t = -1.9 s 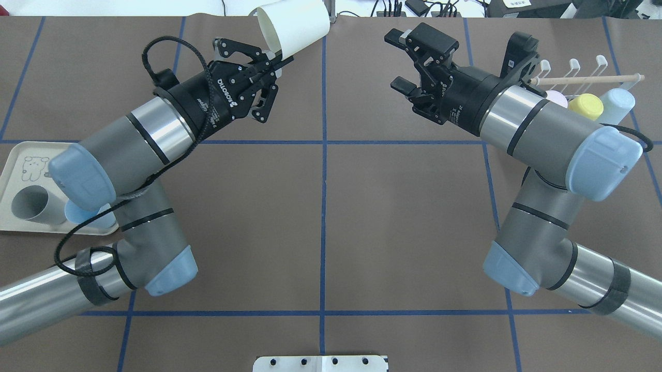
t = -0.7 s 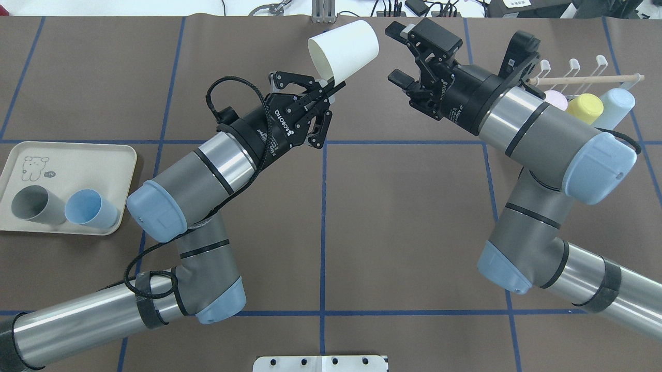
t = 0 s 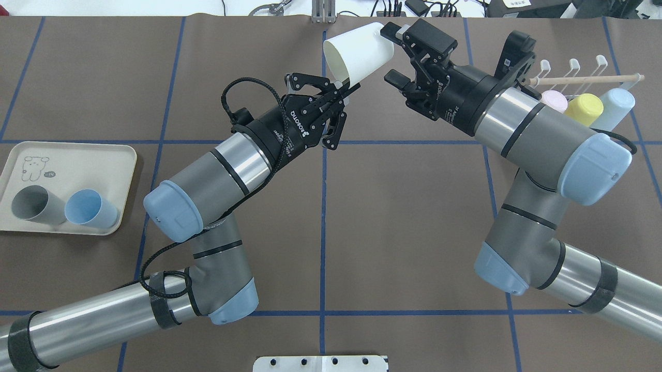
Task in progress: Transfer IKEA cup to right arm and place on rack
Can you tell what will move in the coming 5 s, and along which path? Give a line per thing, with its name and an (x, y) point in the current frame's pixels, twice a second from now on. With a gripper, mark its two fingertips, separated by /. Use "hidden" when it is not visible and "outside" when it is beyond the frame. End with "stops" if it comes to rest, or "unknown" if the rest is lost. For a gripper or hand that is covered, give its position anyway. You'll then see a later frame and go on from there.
white cup: (359, 53) (368, 57) (374, 61) (378, 67) (378, 70) (378, 71) (400, 44) (452, 22) (514, 7) (572, 7) (612, 17)
robot's left gripper: (356, 82)/(355, 80) (365, 85)/(365, 83) (374, 88)/(373, 86) (380, 94)/(379, 93) (381, 95)/(380, 94) (383, 113)/(367, 78) (382, 120)/(358, 69) (376, 112)/(353, 58) (355, 99)/(340, 44) (316, 98)/(317, 46) (278, 111)/(288, 70)
robot's right gripper: (384, 30)/(387, 72) (379, 28)/(383, 71) (375, 28)/(379, 70) (375, 27)/(379, 70) (372, 33)/(375, 65) (372, 34)/(376, 65) (394, 6)/(395, 40) outside/(453, 14) outside outside outside

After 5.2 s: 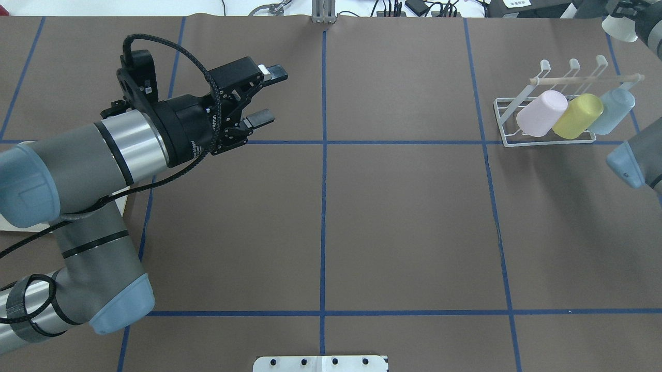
white cup: (625, 22) (619, 30) (617, 42) (608, 52) (598, 62) (589, 72) stops
robot's left gripper: (271, 112)/(283, 73) (268, 114)/(279, 75) (266, 115)/(278, 76) (266, 115)/(277, 77) (266, 115)/(278, 76) (255, 110)/(267, 71) (185, 97)/(209, 71) (87, 120)/(120, 116) (16, 156)/(54, 163) outside/(33, 188) outside/(31, 196)
robot's right gripper: outside/(648, 2) (605, 14)/(636, 18) (602, 27)/(633, 30) (598, 34)/(629, 37) (594, 38)/(638, 39) (593, 22)/(636, 22) outside/(631, 6) (544, 1)/(568, 24) (494, 22)/(515, 49) (473, 35)/(495, 61) (460, 42)/(482, 68)

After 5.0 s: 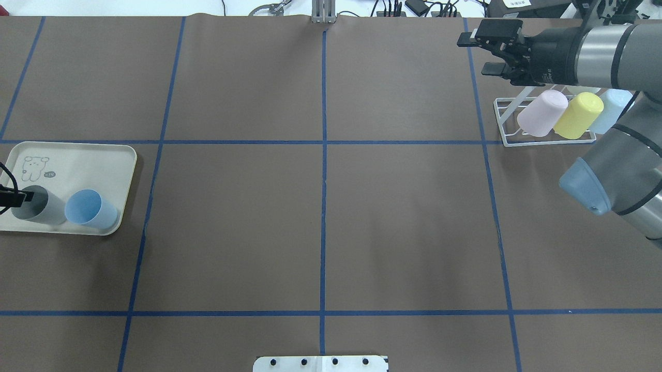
grey cup: (39, 205) (39, 205) (39, 205) (37, 203) (35, 201) (18, 152) (3, 93) (37, 23) (126, 5) (192, 2) (222, 1)
robot's left gripper: outside/(31, 196) (3, 184)/(34, 197) (12, 187)/(35, 197) (22, 186)/(39, 194) (24, 192)/(26, 194) outside outside (0, 14)/(2, 14) (98, 3)/(99, 2) (171, 14)/(172, 13) (211, 18)/(211, 16)
robot's right gripper: (459, 42)/(482, 68) (458, 42)/(480, 68) (459, 41)/(479, 68) (459, 41)/(479, 68) (459, 40)/(479, 68) (458, 40)/(479, 67) (458, 39)/(478, 67) (448, 29)/(468, 59) (431, 25)/(450, 57) (386, 32)/(404, 68) (327, 41)/(344, 81)

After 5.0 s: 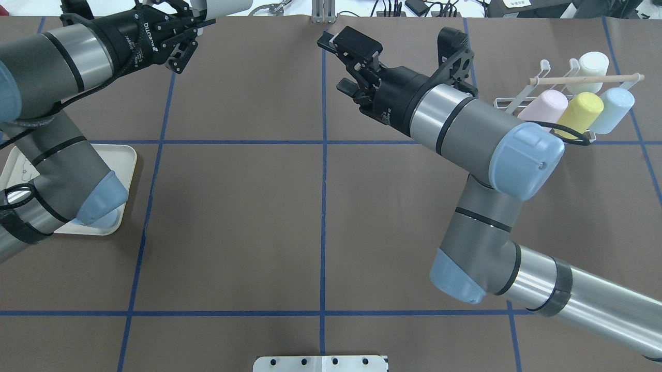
grey cup: (224, 1) (250, 7) (282, 18) (289, 23) (300, 30) (311, 48) (313, 50) (316, 52) (317, 54) (320, 58) (320, 60)
robot's left gripper: (213, 18)/(212, 16) (246, 29)/(245, 28) (282, 46)/(281, 44) (288, 53)/(288, 51) (299, 61)/(298, 59) (309, 75)/(308, 73) (315, 81)/(315, 79) (317, 81)/(316, 79) (317, 81)/(316, 79) (320, 85)/(319, 84) (320, 87)/(319, 86)
robot's right gripper: (323, 41)/(340, 82) (303, 42)/(319, 84) (309, 34)/(322, 77) (315, 23)/(325, 69) (318, 23)/(327, 69) (317, 25)/(327, 70) (319, 24)/(328, 70) (320, 23)/(329, 69) (322, 20)/(331, 66) stops

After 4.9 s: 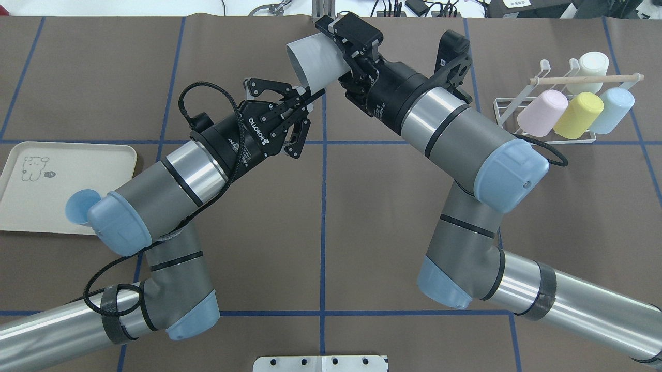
grey cup: (321, 60) (320, 59) (325, 51) (364, 10) (422, 3) (484, 5) (549, 22) (582, 28) (579, 36) (573, 46) (569, 53)
robot's left gripper: (320, 87)/(319, 85) (322, 99)/(312, 80) (322, 117)/(296, 65) (320, 113)/(296, 60) (308, 120)/(290, 70) (303, 124)/(286, 76) stops
robot's right gripper: (322, 22)/(330, 64) (322, 25)/(329, 59) (328, 16)/(334, 50) outside/(373, 6) outside outside outside/(577, 7) (574, 9)/(605, 14) (576, 18)/(607, 22) (563, 32)/(594, 35) (558, 40)/(588, 43)

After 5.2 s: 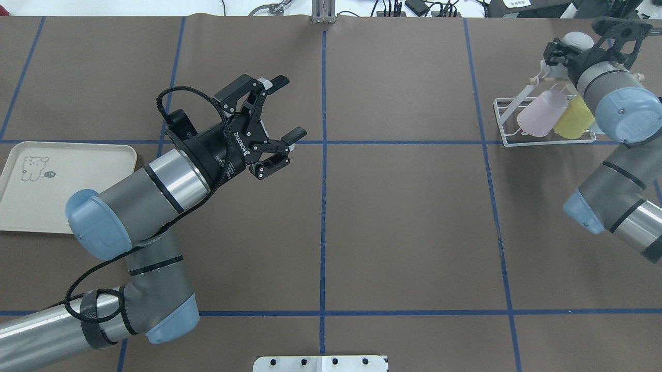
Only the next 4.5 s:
grey cup: (568, 56) (568, 59) (578, 57) (562, 70) stops
robot's left gripper: (302, 127)/(286, 80) (303, 127)/(286, 81) (303, 128)/(287, 81) (303, 128)/(287, 81) (303, 128)/(287, 81) (287, 129)/(273, 83) (230, 124)/(225, 82) (190, 133)/(205, 103) (142, 136)/(172, 123) (110, 146)/(148, 148)
robot's right gripper: (555, 43)/(585, 46) (556, 48)/(586, 50) (567, 45)/(597, 48) (569, 44)/(609, 48) (571, 42)/(615, 44) (580, 18)/(625, 20) (570, 8)/(618, 11) (530, 25)/(569, 36) (482, 18)/(513, 44) (457, 19)/(480, 53)

